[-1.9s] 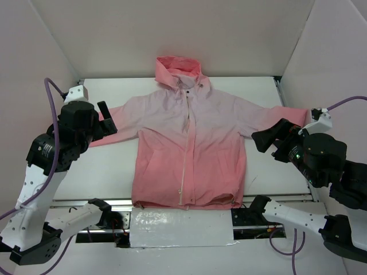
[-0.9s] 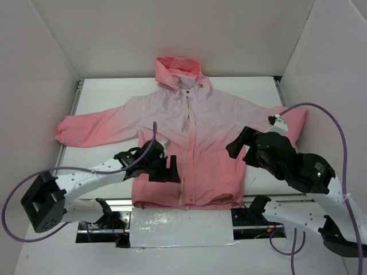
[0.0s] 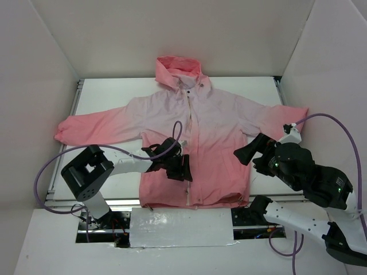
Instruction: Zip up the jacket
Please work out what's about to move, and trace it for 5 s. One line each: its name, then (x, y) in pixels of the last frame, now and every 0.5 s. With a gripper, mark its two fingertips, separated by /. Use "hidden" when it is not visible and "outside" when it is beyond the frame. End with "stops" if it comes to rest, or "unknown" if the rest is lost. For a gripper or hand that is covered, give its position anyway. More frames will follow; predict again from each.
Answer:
robot's left gripper: (183, 179)/(192, 179) (179, 173)/(194, 173) (143, 163)/(162, 158) (140, 162)/(159, 157) (171, 157)/(180, 156) (179, 160)/(185, 159) (189, 168)/(194, 168) (189, 173)/(194, 172) (197, 172)/(199, 171) (197, 173)/(198, 173) (195, 176)/(196, 176)
robot's right gripper: (236, 152)/(254, 160) (211, 168)/(230, 172) (190, 180)/(208, 182) (196, 183)/(196, 183) (194, 158)/(194, 158) (194, 161)/(194, 161) (197, 160)/(197, 160) (198, 162)/(198, 162) (199, 161)/(199, 161) (199, 160)/(199, 160) (197, 161)/(197, 161)

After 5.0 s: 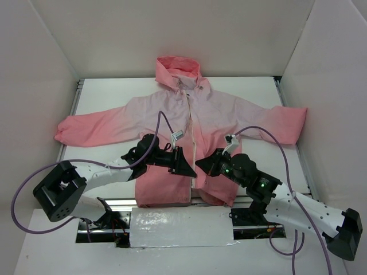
robot's left gripper: (196, 175)/(196, 175) (193, 179)/(194, 179) (194, 180)/(195, 180) (192, 185)/(195, 187) (185, 162)/(189, 163) (189, 161)/(191, 161) (189, 164)/(190, 163) (189, 165)/(192, 164) (190, 164)/(191, 163) (188, 167)/(190, 167) (187, 169)/(188, 169)
robot's right gripper: (197, 161)/(197, 161) (192, 164)/(192, 164) (191, 161)/(191, 161) (193, 151)/(193, 151) (194, 152)/(194, 152) (193, 152)/(193, 152) (193, 152)/(193, 152) (192, 152)/(192, 152) (192, 152)/(192, 152) (192, 152)/(192, 152) (188, 154)/(188, 154)

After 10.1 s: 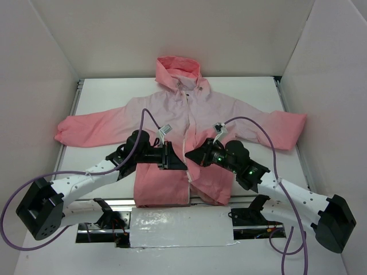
robot's left gripper: (186, 168)/(187, 168) (186, 168)/(188, 168) (188, 165)/(190, 165) (191, 173)/(191, 173) (182, 162)/(189, 164) (183, 153)/(188, 153) (185, 153)/(188, 153) (184, 155)/(187, 155) (184, 157)/(186, 157) stops
robot's right gripper: (186, 153)/(186, 153) (186, 153)/(186, 153) (189, 150)/(189, 150) (193, 141)/(193, 141) (193, 145)/(193, 145) (192, 148)/(192, 148) stops

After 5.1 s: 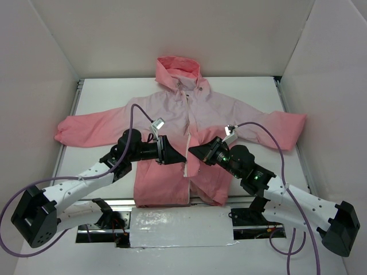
robot's left gripper: (184, 158)/(186, 158) (184, 158)/(185, 158) (184, 159)/(184, 159) (182, 169)/(182, 169) (181, 169)/(181, 169) (186, 173)/(189, 180) (172, 162)/(182, 171) (177, 151)/(184, 155) (184, 156)/(189, 160) (188, 160)/(188, 160) (186, 154)/(186, 154)
robot's right gripper: (190, 149)/(190, 149) (190, 149)/(190, 149) (187, 148)/(187, 148) (184, 146)/(184, 146) (186, 146)/(186, 146) (184, 136)/(184, 136) (187, 133)/(187, 133) (189, 140)/(189, 140) (190, 138)/(190, 138) (190, 139)/(190, 139) (195, 146)/(201, 145)

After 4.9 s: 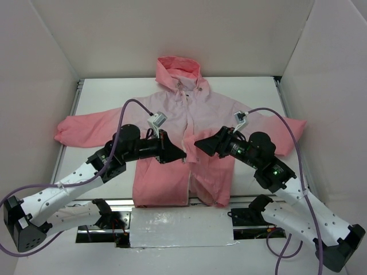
pink ombre hooded jacket: (182, 135) (182, 135) (182, 135) (182, 135) (182, 135) (182, 135) (182, 135) (182, 135) (182, 133) (180, 127) (179, 126)
robot's left gripper: (185, 154)/(186, 154) (189, 155)/(190, 155) (189, 154)/(190, 154) (191, 153)/(191, 153) (188, 149)/(193, 152) (166, 160)/(181, 163) (165, 196)/(181, 203) (172, 196)/(187, 201) (169, 180)/(184, 180) (158, 153)/(172, 154) (159, 172)/(174, 175)
robot's right gripper: (196, 143)/(203, 143) (189, 156)/(194, 155) (191, 160)/(194, 160) (190, 159)/(192, 159) (191, 159)/(191, 159) (210, 158)/(211, 158) (224, 160)/(224, 161) (225, 162)/(226, 162) (222, 161)/(223, 162) (214, 138)/(215, 139) (211, 138)/(212, 138)

